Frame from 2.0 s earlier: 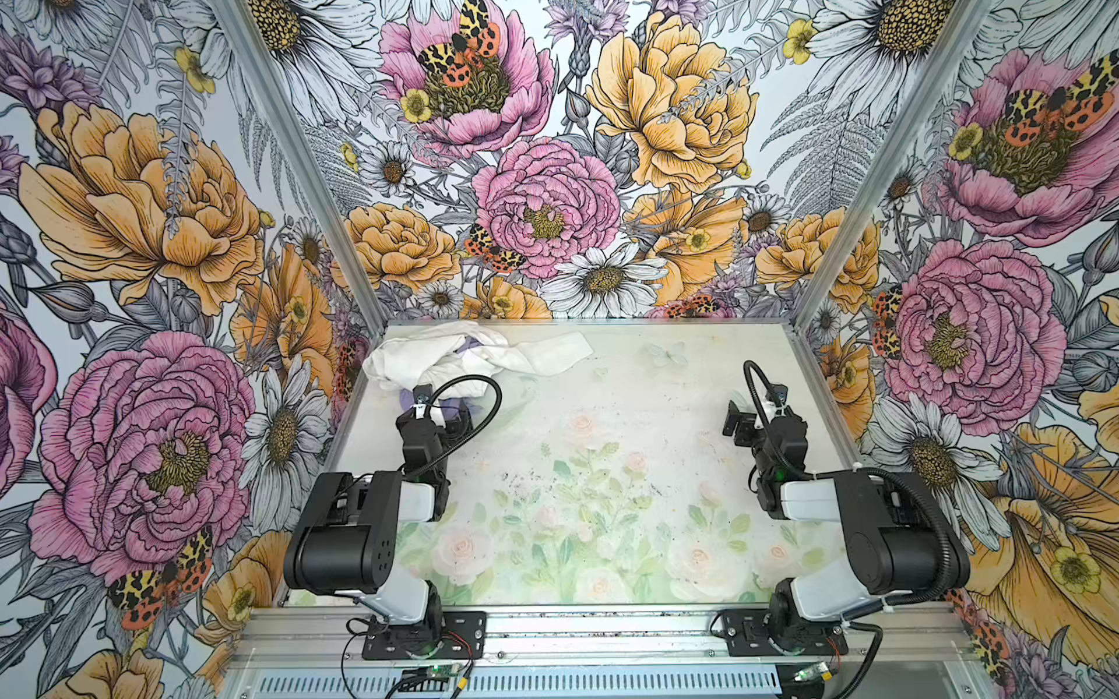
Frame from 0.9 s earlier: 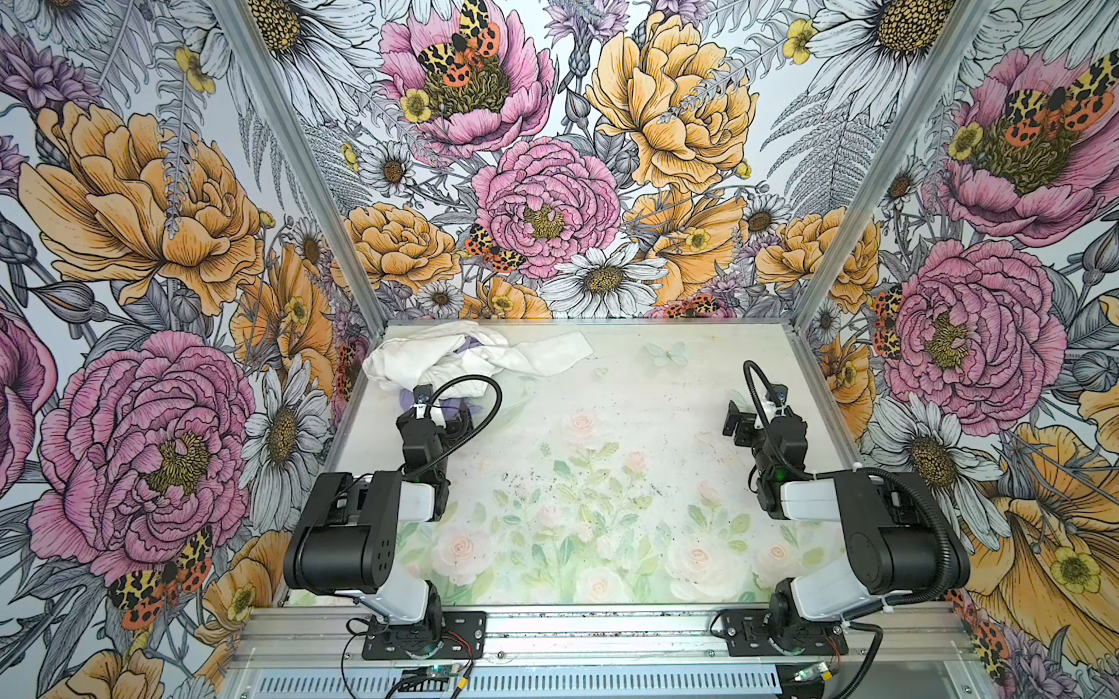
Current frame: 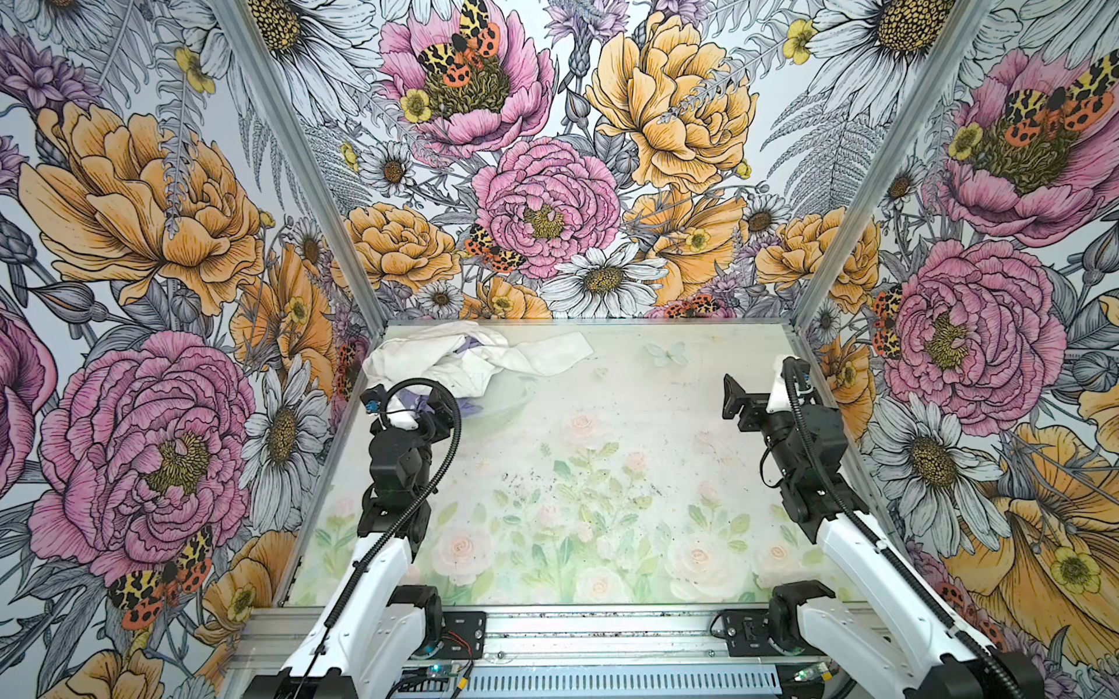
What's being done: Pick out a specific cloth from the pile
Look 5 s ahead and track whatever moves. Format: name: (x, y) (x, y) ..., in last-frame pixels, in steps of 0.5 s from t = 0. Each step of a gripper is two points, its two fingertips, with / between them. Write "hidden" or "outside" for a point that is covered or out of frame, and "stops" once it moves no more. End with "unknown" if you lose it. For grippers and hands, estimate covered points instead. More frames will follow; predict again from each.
left gripper: (388, 388)/(446, 393) (376, 404)/(423, 416) (391, 398)/(433, 416) (403, 395)/(441, 416) (406, 393)/(444, 414) (413, 394)/(446, 412) (426, 400)/(444, 409) (431, 396)/(440, 401) (424, 387)/(433, 392) (420, 378)/(429, 384) (418, 366)/(426, 371)
right gripper: (727, 374)/(776, 372) (716, 385)/(765, 383) (714, 388)/(762, 387) (715, 390)/(762, 388) stops

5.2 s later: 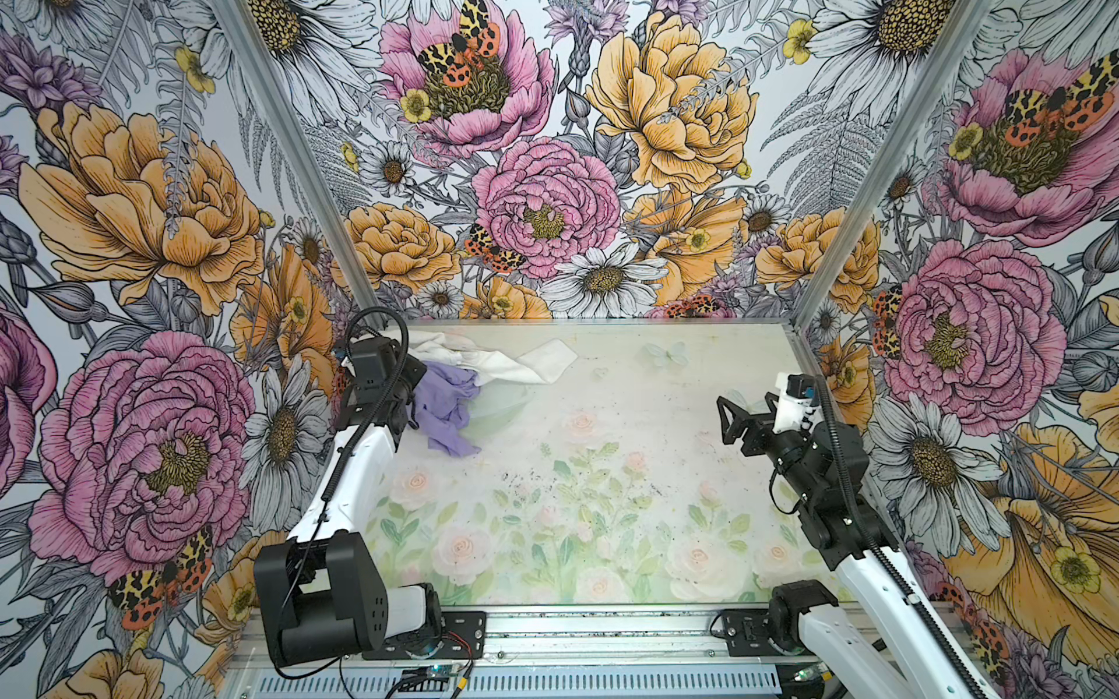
purple cloth: (442, 404) (435, 409) (439, 400) (445, 389) (475, 375) (518, 372) (572, 368) (623, 364) (667, 362) (691, 374) (698, 389)
left gripper: (416, 360)/(425, 365) (422, 340)/(431, 345) (426, 327)/(435, 332) (432, 308)/(441, 313) (457, 291)/(466, 297) (507, 286)/(516, 291) (572, 282)/(581, 287) (633, 281)/(642, 286) (687, 283)/(696, 289) (712, 313)/(720, 318) (710, 353)/(720, 362)
right gripper: (719, 397)/(768, 393) (714, 399)/(762, 395) (706, 402)/(753, 395) (692, 404)/(737, 394) (672, 403)/(713, 390) (654, 402)/(694, 387) (658, 398)/(701, 383) (677, 398)/(721, 387) (713, 401)/(750, 400) (739, 404)/(770, 410) (748, 408)/(776, 415)

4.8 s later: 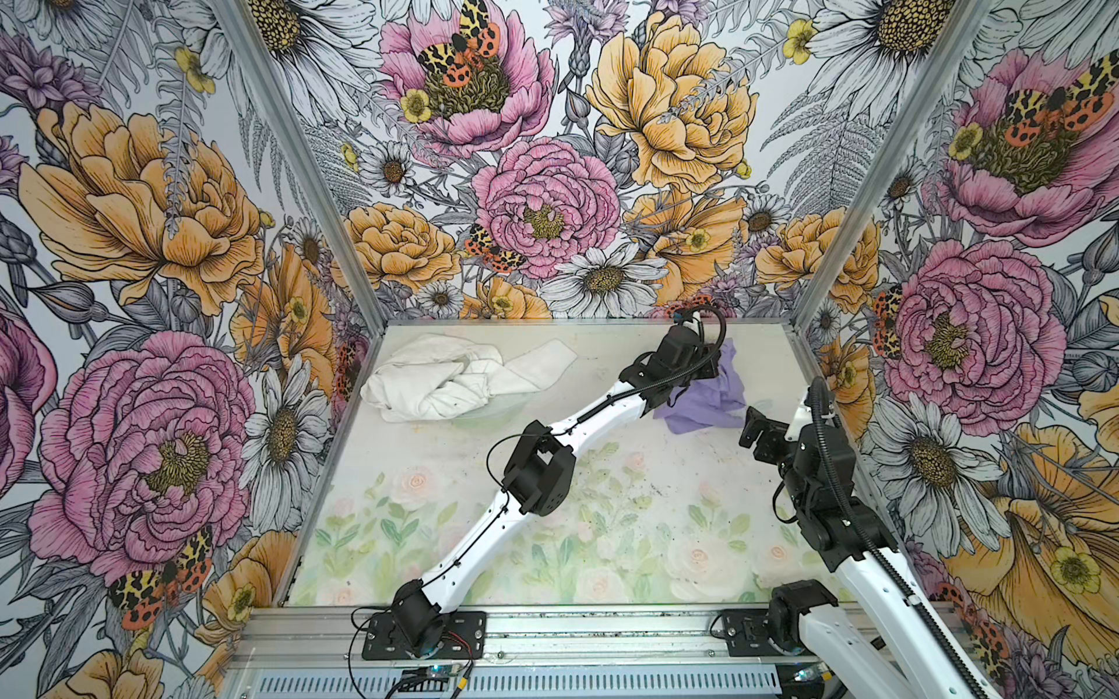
purple cloth: (699, 388) (696, 390) (696, 390) (696, 390) (696, 390) (699, 385) (733, 347) (740, 333) (690, 365) (702, 377) (703, 382)
left gripper: (717, 344)/(724, 349) (698, 370)/(713, 386) (687, 344)/(708, 362) (609, 377)/(638, 390) (561, 396)/(598, 410) (549, 393)/(589, 405) stops
right gripper: (748, 407)/(776, 414) (747, 409)/(776, 416) (741, 404)/(771, 409) (715, 377)/(733, 379) (696, 358)/(708, 365) (705, 349)/(712, 352) (755, 283)/(760, 287) (740, 274)/(745, 277) (726, 304)/(731, 307) (742, 327)/(747, 330) (732, 358)/(737, 361)

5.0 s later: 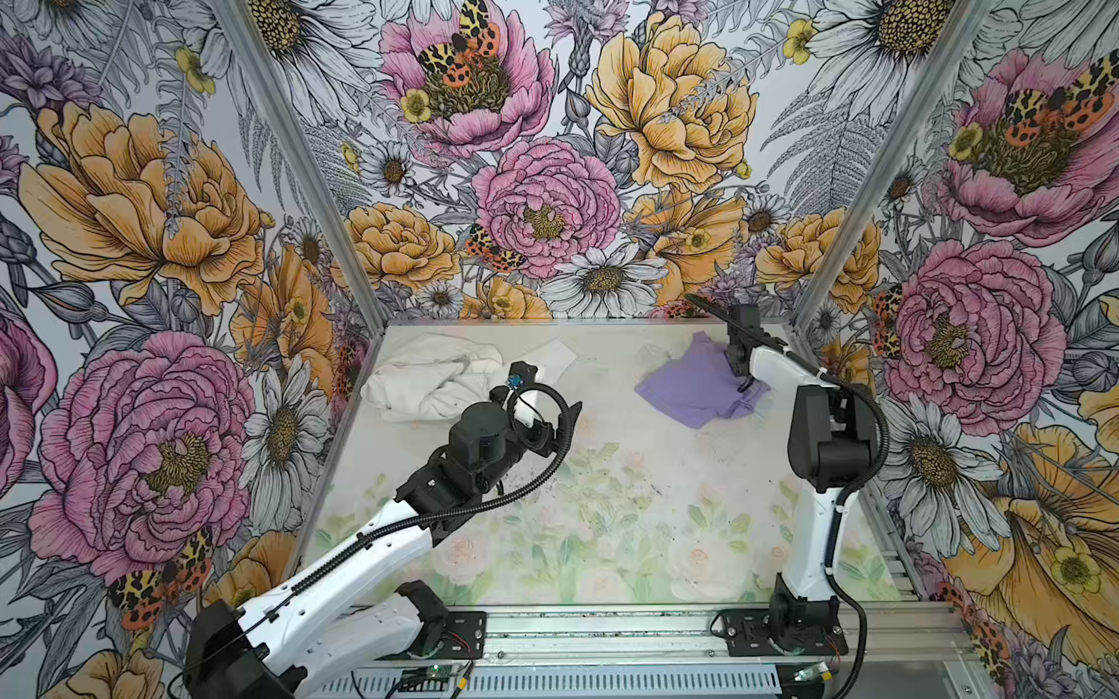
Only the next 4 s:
left gripper: (542, 390)/(582, 402) (537, 388)/(578, 400) (519, 385)/(566, 395) (467, 384)/(531, 385) (425, 408)/(485, 403) (398, 423)/(454, 414) (402, 415)/(454, 405) (407, 403)/(456, 393) (407, 405)/(456, 397)
right gripper: (731, 360)/(736, 363) (719, 375)/(727, 379) (723, 353)/(740, 360) (739, 318)/(764, 321) (743, 366)/(774, 368) (743, 403)/(780, 404) (733, 409)/(775, 408) stops

